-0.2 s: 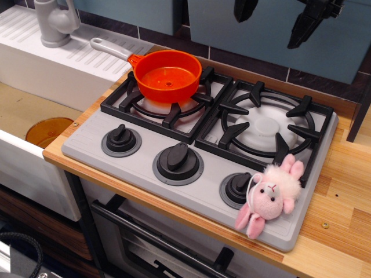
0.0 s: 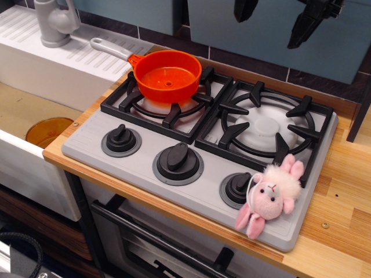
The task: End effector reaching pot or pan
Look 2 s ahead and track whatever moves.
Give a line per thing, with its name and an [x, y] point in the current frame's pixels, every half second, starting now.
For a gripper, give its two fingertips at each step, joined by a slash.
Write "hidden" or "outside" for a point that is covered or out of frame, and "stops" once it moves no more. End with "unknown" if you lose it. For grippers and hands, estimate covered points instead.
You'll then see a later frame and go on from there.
black gripper: [240, 20]/[293, 46] [219, 14]/[261, 37] [196, 28]/[233, 49] [177, 73]/[215, 95] [176, 103]/[212, 127]

